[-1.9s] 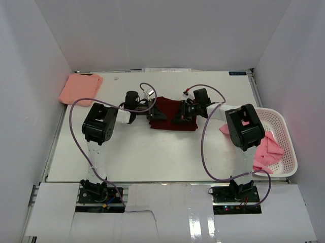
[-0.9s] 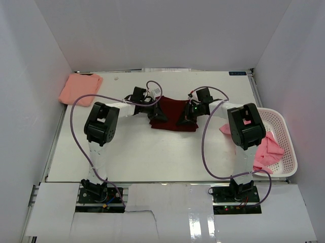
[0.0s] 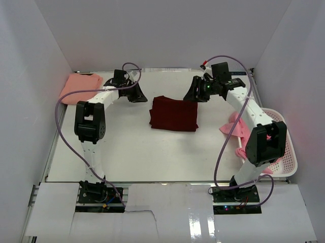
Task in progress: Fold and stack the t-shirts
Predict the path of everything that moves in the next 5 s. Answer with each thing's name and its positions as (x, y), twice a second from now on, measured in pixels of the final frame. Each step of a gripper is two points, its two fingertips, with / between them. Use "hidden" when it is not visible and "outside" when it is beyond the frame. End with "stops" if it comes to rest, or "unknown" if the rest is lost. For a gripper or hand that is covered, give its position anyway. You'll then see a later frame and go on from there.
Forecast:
dark red folded t-shirt: (174, 114) (174, 114) (174, 114) (174, 114) (174, 114) (175, 115) (176, 116) (165, 109) (144, 96) (130, 93) (116, 91)
robot's left gripper: (146, 101)/(147, 100) (147, 105)/(151, 103) (147, 106)/(156, 101) (150, 108)/(158, 103) (154, 109)/(162, 105) (157, 110)/(161, 108) (160, 111)/(160, 111) (152, 107)/(152, 107) (127, 89)/(127, 89) (118, 86)/(118, 86) (101, 85)/(101, 85)
robot's right gripper: (184, 99)/(190, 100) (189, 95)/(196, 97) (190, 96)/(197, 98) (190, 99)/(198, 100) (191, 100)/(199, 102) (192, 100)/(199, 102) (193, 100)/(200, 102) (193, 100)/(200, 101) (193, 100)/(201, 101) (193, 102)/(200, 104) (193, 107)/(200, 109)

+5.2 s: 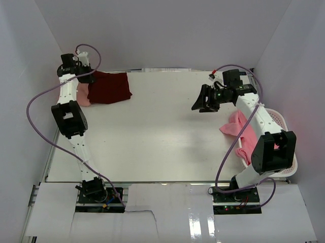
dark red folded t-shirt: (109, 88) (100, 81) (92, 80) (88, 82) stops
robot's left gripper: (95, 80)/(95, 80) (81, 72)/(81, 72) (68, 74)/(68, 74) (75, 76)/(75, 76) (70, 79)/(76, 77) (67, 76)/(80, 72) (71, 70)/(85, 68) (88, 68)/(89, 68) (85, 73)/(88, 73) (77, 74)/(80, 73) (77, 79)/(81, 78)
robot's right gripper: (192, 109)/(199, 111) (185, 115)/(192, 118) (181, 118)/(188, 120) (181, 118)/(188, 120) (180, 119)/(188, 121) (180, 122)/(187, 124) (180, 121)/(187, 123) (179, 121)/(186, 123) (179, 124)/(186, 126) stops

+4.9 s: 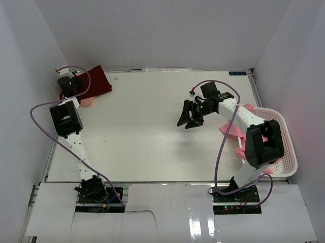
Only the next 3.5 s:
robot's left gripper: (77, 79)/(80, 78) (79, 81)/(82, 80) (77, 71)/(83, 69) (71, 66)/(86, 63) (85, 92)/(100, 89) (91, 106)/(106, 104) (90, 114)/(105, 111) (90, 116)/(106, 112)
robot's right gripper: (178, 125)/(185, 127) (178, 126)/(185, 128) (177, 125)/(184, 128) (178, 125)/(186, 127) (179, 116)/(187, 117) (180, 118)/(188, 118) (182, 122)/(190, 121) (182, 123)/(189, 122)

